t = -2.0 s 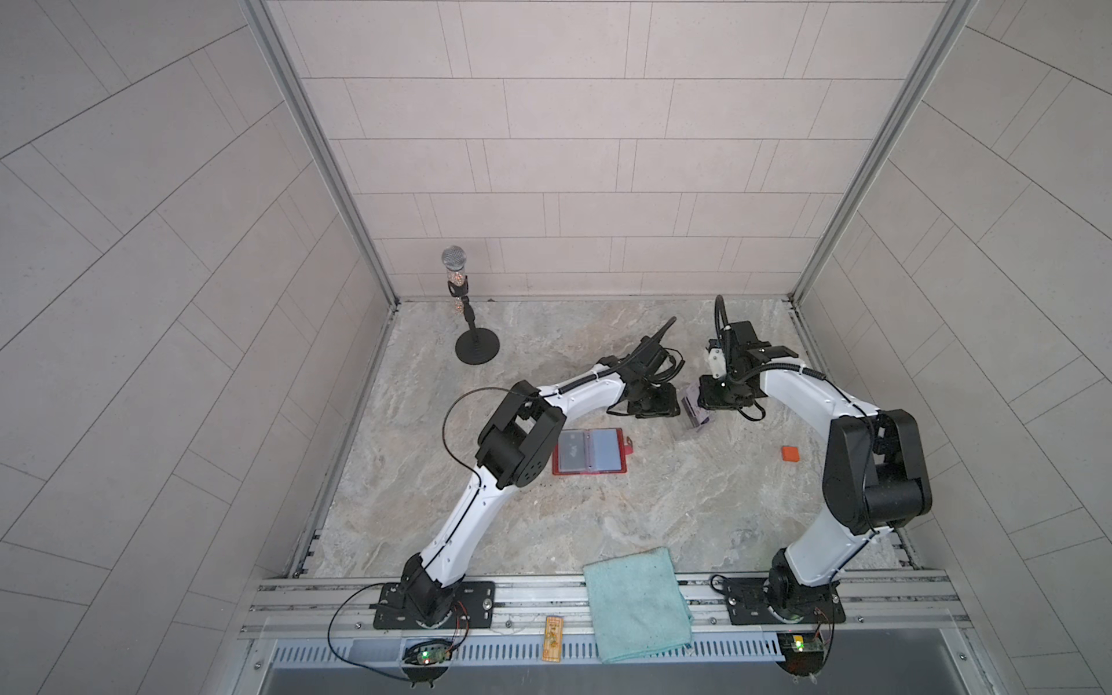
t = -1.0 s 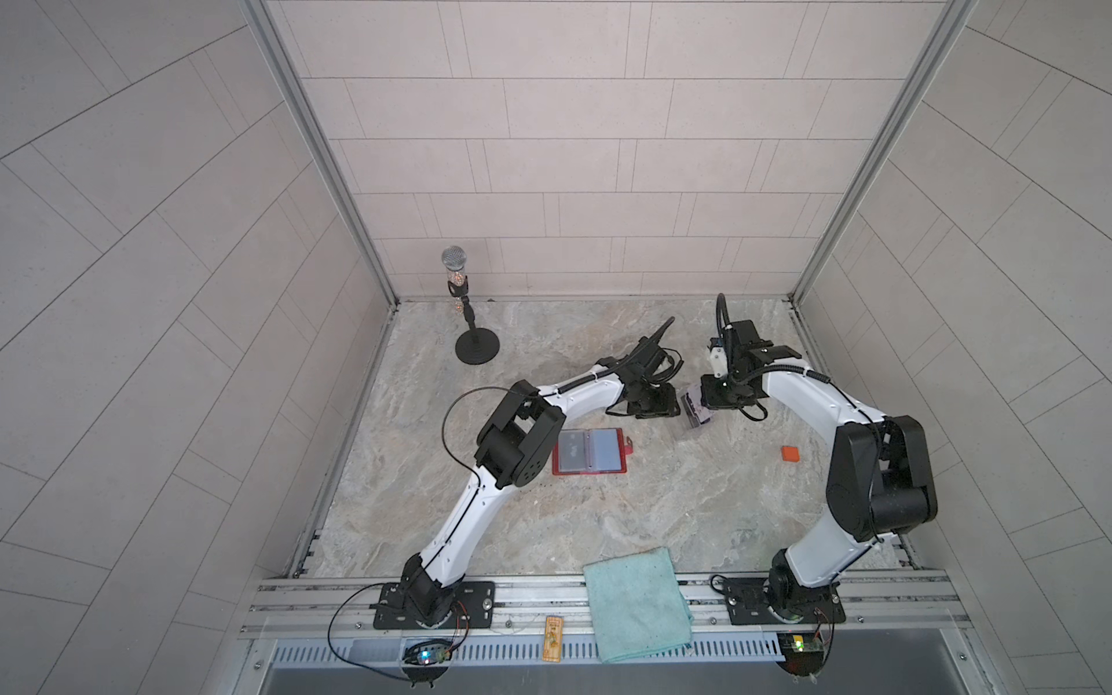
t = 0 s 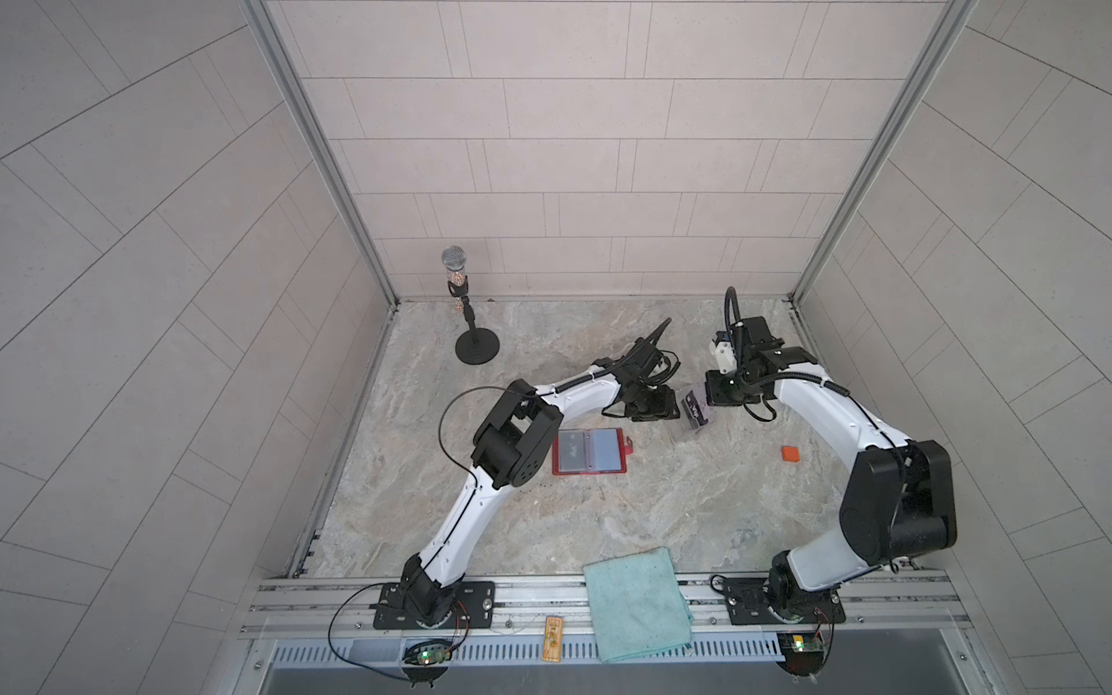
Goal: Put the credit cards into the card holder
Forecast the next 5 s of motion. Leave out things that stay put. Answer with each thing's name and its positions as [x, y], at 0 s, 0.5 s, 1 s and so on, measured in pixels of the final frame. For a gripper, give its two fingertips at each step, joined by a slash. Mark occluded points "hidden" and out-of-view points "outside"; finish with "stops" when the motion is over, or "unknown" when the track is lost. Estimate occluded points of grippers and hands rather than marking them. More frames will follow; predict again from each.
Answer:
pale pink credit card: [698, 394] [700, 386] [652, 410] [612, 438] [601, 443] [595, 447] stops
left gripper: [679, 417]/[678, 410] [667, 393]/[667, 386] [573, 424]/[573, 417] [556, 459]/[556, 452] [568, 455]/[568, 450] stops
right gripper: [705, 398]/[707, 394] [705, 393]/[707, 387] [659, 419]/[659, 414] [617, 443]/[619, 438] [606, 448]/[608, 443] stops

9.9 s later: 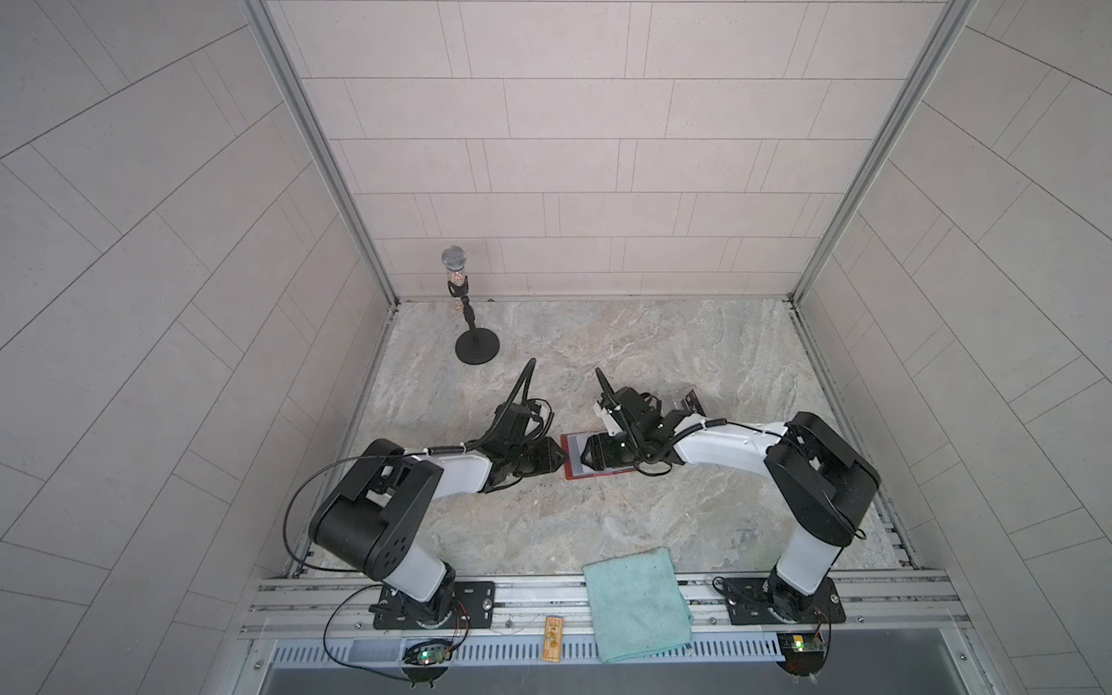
right gripper: [582, 460]/[582, 455] [594, 455]/[592, 449] [608, 460]/[606, 455] [610, 461]/[609, 456] [606, 460]/[604, 455] [602, 459]/[600, 454] [607, 449]/[605, 444] [629, 440]/[627, 434] [636, 449]/[634, 444] stops

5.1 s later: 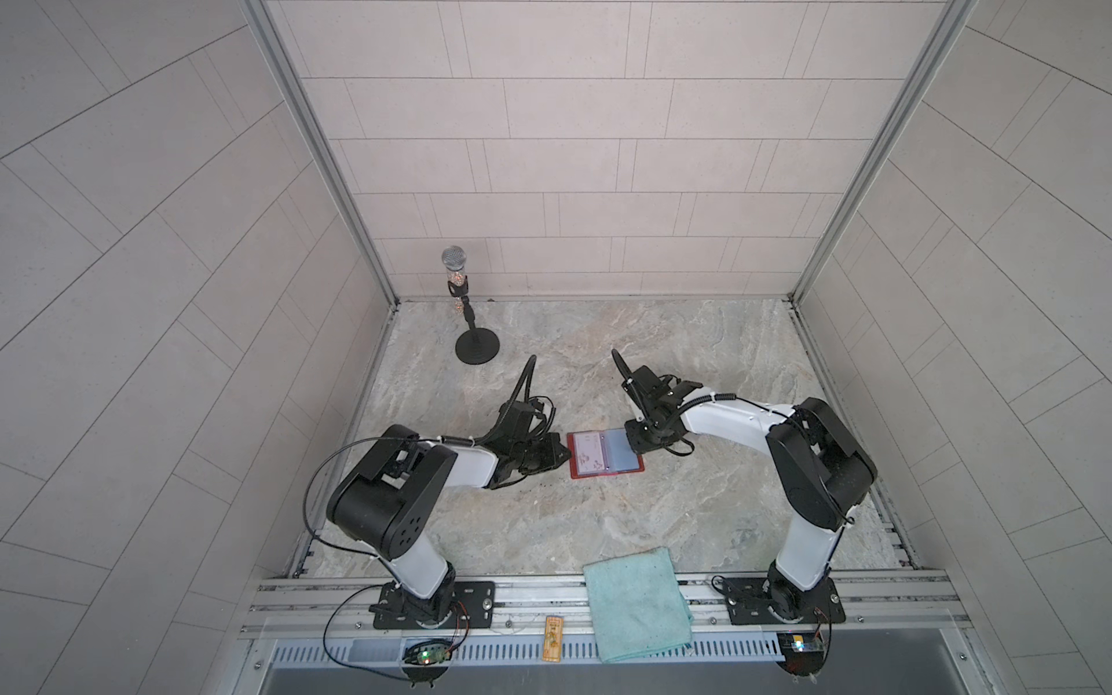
left gripper: [570, 457]/[570, 452] [563, 458]/[563, 453] [561, 456]/[561, 451] [565, 451]/[565, 445] [573, 448]/[573, 441] [590, 450]/[591, 444] [608, 455]/[610, 448] [621, 458]/[623, 451] [631, 461]/[631, 455] [620, 455]/[620, 450] [620, 455]/[620, 450]

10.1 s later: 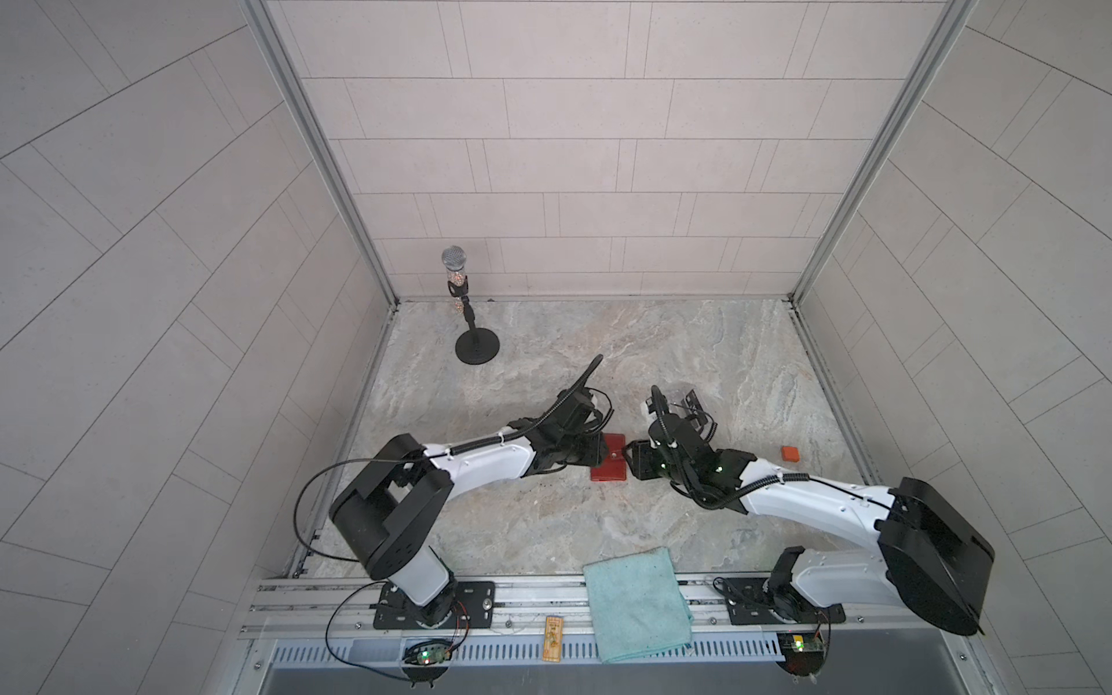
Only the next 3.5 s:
left gripper: [606, 455]/[606, 448] [559, 436]/[564, 428] [492, 416]/[510, 412] [426, 396]/[455, 396] [401, 405]/[460, 403] [410, 401]/[478, 387] stops
right gripper: [624, 457]/[624, 450] [676, 426]/[678, 418] [715, 415]/[725, 409] [754, 403]/[771, 400] [747, 398]/[794, 398] [744, 398]/[792, 400] [735, 398]/[785, 403] [723, 394]/[774, 400]

